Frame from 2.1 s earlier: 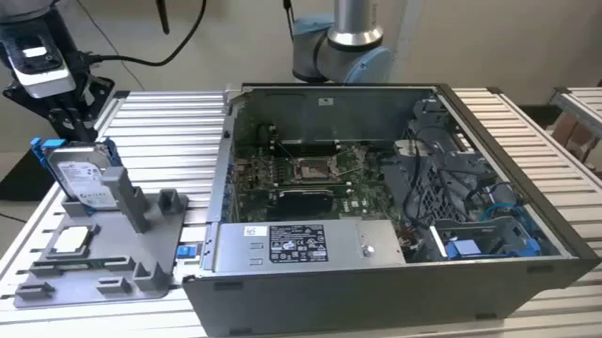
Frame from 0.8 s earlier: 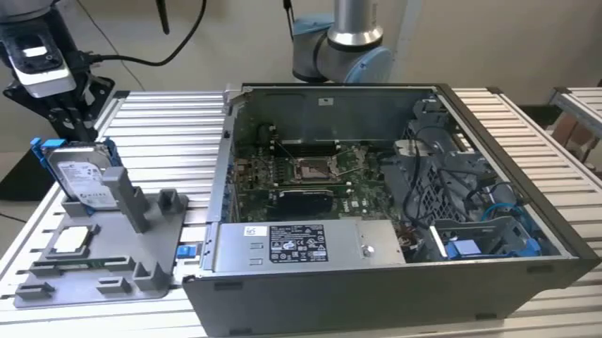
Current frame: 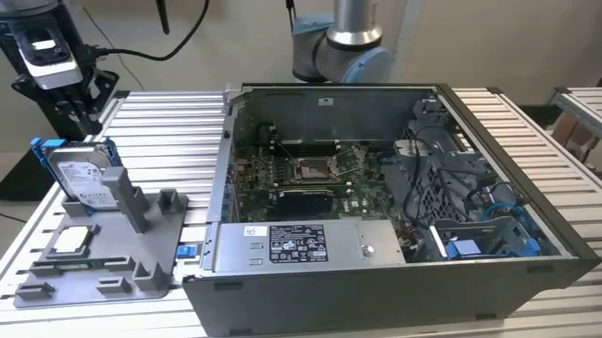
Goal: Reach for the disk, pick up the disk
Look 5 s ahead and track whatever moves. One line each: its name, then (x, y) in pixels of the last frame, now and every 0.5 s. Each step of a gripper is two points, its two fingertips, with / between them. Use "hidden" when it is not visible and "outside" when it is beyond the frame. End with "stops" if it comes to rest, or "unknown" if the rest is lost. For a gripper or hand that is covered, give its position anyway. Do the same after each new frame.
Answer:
gripper: (95, 132)/(95, 132) (99, 124)/(99, 124) (95, 123)/(95, 123) (85, 126)/(85, 126) (73, 132)/(73, 132) (63, 136)/(63, 136) (53, 137)/(53, 137) (47, 138)/(47, 138) stops

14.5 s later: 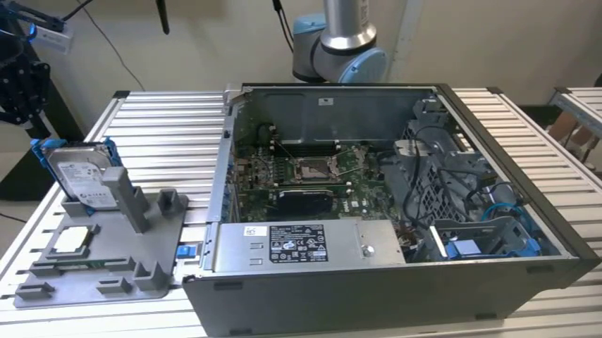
gripper: (41, 138)/(41, 138) (41, 138)/(41, 138) (43, 139)/(43, 139) (44, 139)/(44, 139) (54, 116)/(23, 151) (56, 117)/(24, 152) (58, 120)/(29, 155) (61, 123)/(33, 158) (64, 127)/(38, 163) (68, 132)/(44, 167) (71, 136)/(48, 171)

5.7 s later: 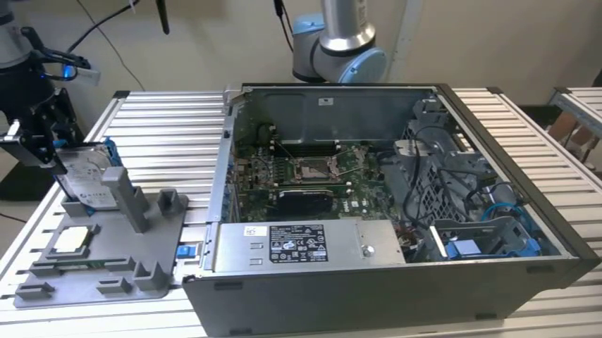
gripper: (74, 142)/(53, 177) (76, 145)/(56, 180) (78, 146)/(59, 182) (81, 147)/(62, 183) (81, 147)/(63, 184) (82, 148)/(64, 184) (82, 149)/(64, 185) (83, 150)/(65, 186) (83, 150)/(65, 186) (78, 172)/(78, 172) (78, 172)/(78, 172)

